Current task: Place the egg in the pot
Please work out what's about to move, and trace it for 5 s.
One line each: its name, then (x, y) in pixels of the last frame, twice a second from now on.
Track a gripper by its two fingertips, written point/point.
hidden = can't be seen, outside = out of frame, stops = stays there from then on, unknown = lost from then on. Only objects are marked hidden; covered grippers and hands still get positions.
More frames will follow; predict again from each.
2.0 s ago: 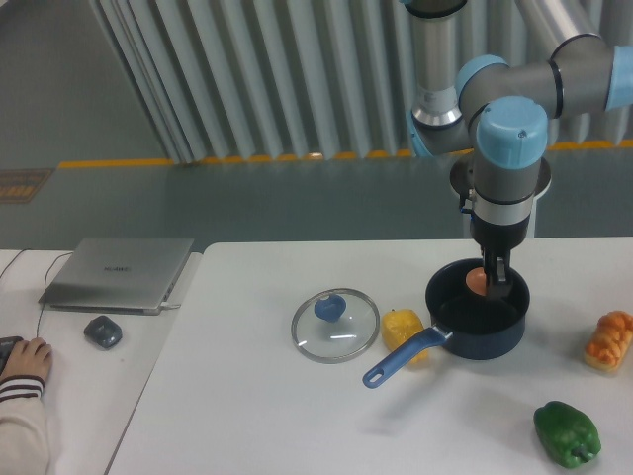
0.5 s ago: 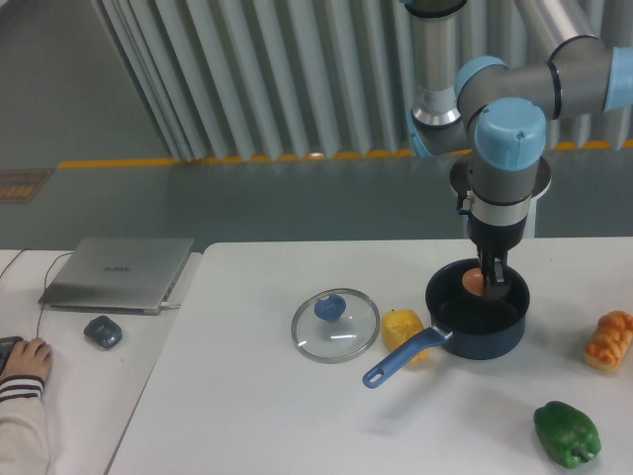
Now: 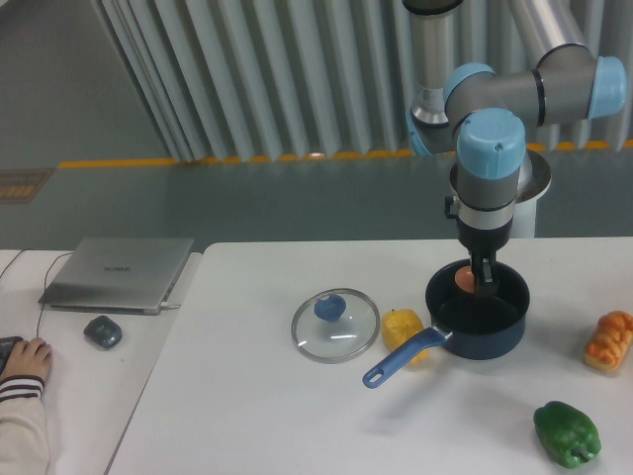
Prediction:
brown egg: (470, 279) (462, 280) (458, 285) (461, 289) (460, 296) (461, 301) (462, 302) stops
gripper: (264, 239)/(262, 225) (258, 237)/(255, 222) (254, 239)/(251, 225) (257, 240)/(254, 226) (254, 243)/(252, 228) (255, 250)/(253, 236) (260, 248)/(258, 234) (259, 250)/(257, 236) stops

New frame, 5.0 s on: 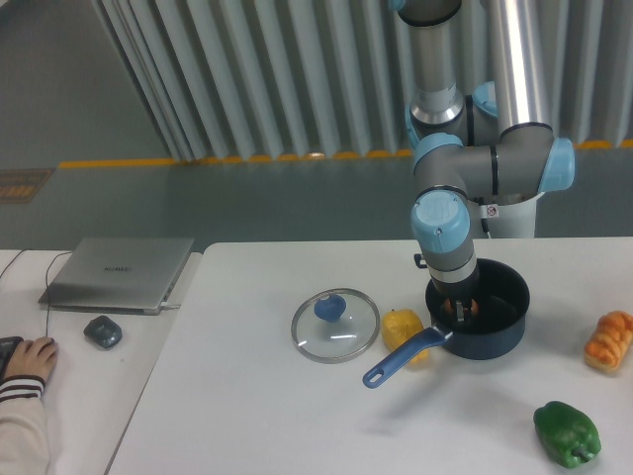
brown egg: (461, 307) (464, 307) (464, 308) (463, 308) (463, 308) (463, 308) (465, 308) (468, 307) (467, 308) (474, 310) (478, 308)
gripper: (257, 253)/(256, 238) (261, 252)/(260, 236) (261, 251)/(260, 236) (259, 252)/(257, 237) (259, 252)/(258, 236) (259, 253)/(257, 235) (262, 255)/(260, 233) (262, 258)/(259, 230) (262, 265)/(258, 224) (259, 271)/(256, 228) (258, 271)/(255, 222)

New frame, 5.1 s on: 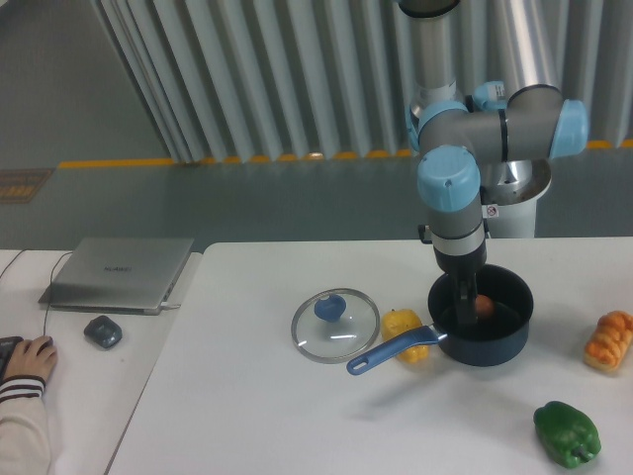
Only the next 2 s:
gripper: (258, 270)/(254, 218) (254, 271)/(250, 218) (253, 269)/(248, 216) (253, 266)/(248, 213) (250, 260)/(245, 208)

